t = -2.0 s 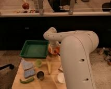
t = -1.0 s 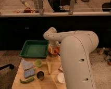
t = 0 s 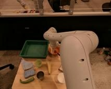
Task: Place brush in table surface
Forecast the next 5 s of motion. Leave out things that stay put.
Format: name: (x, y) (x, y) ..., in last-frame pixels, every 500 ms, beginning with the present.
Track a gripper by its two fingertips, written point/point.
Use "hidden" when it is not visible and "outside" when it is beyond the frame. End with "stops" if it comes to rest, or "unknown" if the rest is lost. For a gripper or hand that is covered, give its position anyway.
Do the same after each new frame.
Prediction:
robot's right gripper: (61, 49)/(52, 55) (61, 49)/(52, 55) (62, 49)/(53, 54) (64, 49)/(54, 54) (66, 51)/(56, 56) (67, 52)/(57, 57) (69, 54)/(59, 59) (70, 54)/(59, 59) (69, 53)/(58, 58) (70, 55)/(59, 59) (72, 57)/(61, 61)

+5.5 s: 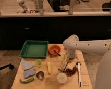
robot's right gripper: (77, 60)/(65, 63) (80, 64)/(67, 66) (81, 67)/(69, 69) (82, 70)/(70, 71) (85, 73)/(72, 74) (84, 75)/(72, 76) (84, 76)/(72, 77) (85, 77)/(72, 78) (85, 78)/(72, 79) (84, 79)/(73, 80) (81, 79)/(77, 80)

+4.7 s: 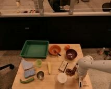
white and black dish brush: (79, 74) (80, 74) (78, 74) (79, 73) (80, 73) (81, 71) (82, 69) (82, 67) (83, 67) (84, 66) (84, 66)
robot's right gripper: (83, 79)/(74, 80) (80, 79)/(78, 79) (79, 79)/(78, 79) (79, 78)/(78, 78) (80, 77)/(79, 77) (81, 76)/(80, 76) (81, 73)/(80, 73) (82, 71)/(81, 72) (83, 71)/(82, 71) (83, 70)/(82, 71) (84, 70)/(83, 71)

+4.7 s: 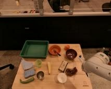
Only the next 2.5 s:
white and black dish brush: (84, 66) (84, 66) (83, 66) (82, 67) (81, 67) (79, 67)
robot's right gripper: (84, 70)/(83, 71) (84, 71)/(83, 71) (83, 71)/(82, 71) (82, 71)/(81, 71) (81, 71)/(80, 71) (79, 71)/(78, 71)

